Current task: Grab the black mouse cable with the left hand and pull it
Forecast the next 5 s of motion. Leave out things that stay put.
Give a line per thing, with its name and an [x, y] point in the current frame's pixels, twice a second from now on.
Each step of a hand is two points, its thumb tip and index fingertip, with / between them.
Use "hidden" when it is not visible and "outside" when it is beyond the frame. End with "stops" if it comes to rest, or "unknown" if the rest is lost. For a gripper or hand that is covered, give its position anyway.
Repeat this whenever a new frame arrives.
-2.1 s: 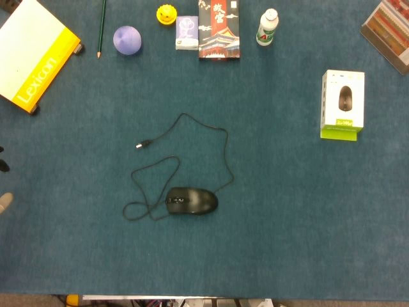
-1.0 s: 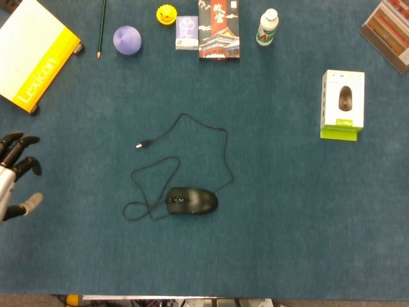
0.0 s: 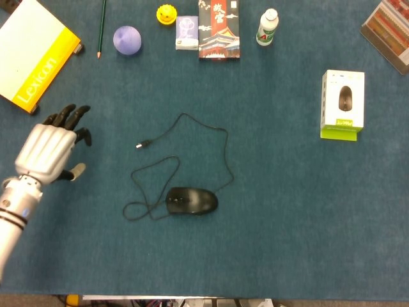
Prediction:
left robot hand: [83, 165]/[89, 145] [95, 151]/[98, 132] [106, 147]/[107, 129] [117, 148]/[118, 130] [125, 147]/[126, 129] [129, 147]/[129, 130] [134, 150]/[134, 133] [139, 153]/[139, 136] [142, 153]/[142, 136] stops

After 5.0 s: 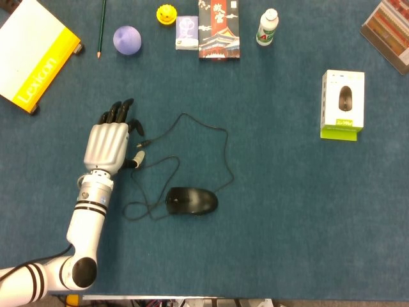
black computer mouse: [192, 201] [192, 201] [192, 201] [192, 201] [192, 201] [192, 201] [192, 201] [192, 201] [192, 201] [189, 207] [185, 219]
black mouse cable: [178, 167] [178, 167] [178, 167] [178, 167] [178, 167] [178, 166] [178, 166] [180, 164] [181, 175] [178, 205] [186, 204]
left robot hand: [142, 152]/[143, 135] [141, 149]/[141, 133] [140, 148]/[139, 138] [141, 149]/[141, 141] [142, 147]/[141, 142] [142, 144]/[141, 141] [142, 143]/[141, 139] [149, 143]/[147, 139] [162, 163]/[159, 159] [169, 246]/[167, 240] [158, 246]/[156, 241]

